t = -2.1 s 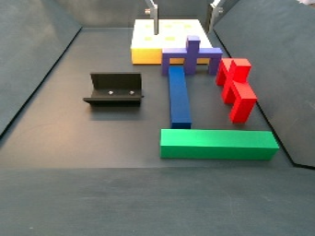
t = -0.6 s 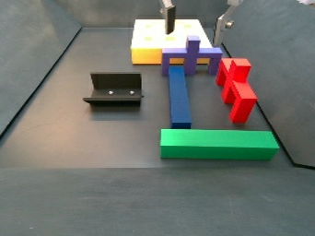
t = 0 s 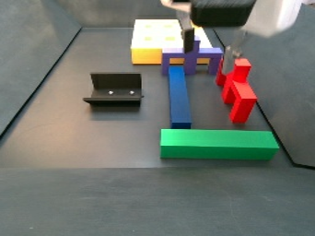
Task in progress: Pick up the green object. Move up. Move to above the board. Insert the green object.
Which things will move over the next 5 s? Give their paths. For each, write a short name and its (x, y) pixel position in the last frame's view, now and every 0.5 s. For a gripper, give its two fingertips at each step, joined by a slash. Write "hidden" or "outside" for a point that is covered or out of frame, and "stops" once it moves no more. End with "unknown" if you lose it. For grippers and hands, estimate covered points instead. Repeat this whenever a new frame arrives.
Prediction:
green rectangular bar: (218, 144) (218, 144) (218, 144) (218, 144) (218, 144) (218, 144) (218, 144) (217, 141) (216, 140) (217, 137) (221, 120)
gripper: (187, 50)/(223, 68) (195, 64)/(219, 88) (206, 86)/(221, 115) (213, 114)/(223, 148) (208, 119)/(218, 153) (210, 121)/(220, 156) (215, 122)/(226, 157) (216, 127)/(220, 142) (216, 128)/(221, 143) (216, 127)/(220, 143) (221, 110)/(226, 126)

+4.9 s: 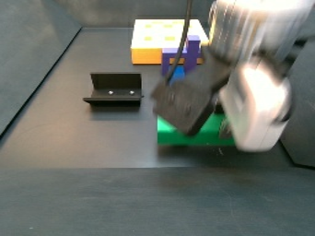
green rectangular bar: (218, 129) (236, 83) hidden hidden hidden hidden hidden hidden hidden (190, 4) (185, 12)
gripper: (218, 116)/(223, 132) (235, 68)/(243, 83) outside outside outside outside outside outside outside outside (177, 5)/(189, 4)

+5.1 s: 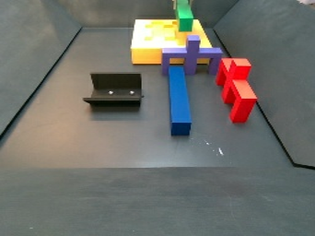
green rectangular bar: (184, 14) (183, 20) (183, 25) (183, 27) (182, 27) (182, 27) (182, 27) (182, 28) (182, 28) stops
gripper: (175, 6)/(187, 6) (176, 15)/(188, 14) (174, 19)/(186, 19) (173, 21)/(185, 20) (173, 22)/(184, 21) (174, 22)/(185, 21) (174, 24)/(185, 23) stops

